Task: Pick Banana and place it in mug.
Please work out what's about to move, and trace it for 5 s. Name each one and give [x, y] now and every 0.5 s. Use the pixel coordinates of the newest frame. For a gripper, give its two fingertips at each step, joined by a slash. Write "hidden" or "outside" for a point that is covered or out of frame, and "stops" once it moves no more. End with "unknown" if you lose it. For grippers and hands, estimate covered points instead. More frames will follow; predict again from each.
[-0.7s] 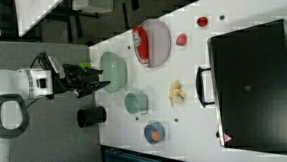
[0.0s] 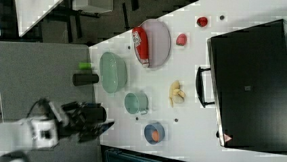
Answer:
peeled yellow banana: [177, 93] [177, 93] [177, 93] [176, 92] [175, 90] [162, 91] [148, 93] [135, 97] [121, 101] [116, 102] [126, 100]
black robot gripper: [102, 105]/[114, 122] [133, 101]/[141, 112] [163, 98]/[168, 102] [175, 97]/[178, 98] [174, 97]/[176, 98] [162, 98]/[164, 100] [148, 101]/[150, 102] [134, 104]/[136, 105] [120, 107]/[122, 109] [114, 108]/[117, 110] [124, 106]/[127, 107]

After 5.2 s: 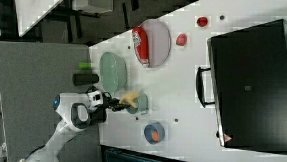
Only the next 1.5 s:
black robot gripper: [128, 105]/[130, 106] [119, 99]/[126, 105] [107, 93]/[117, 104] [93, 89]/[104, 103]

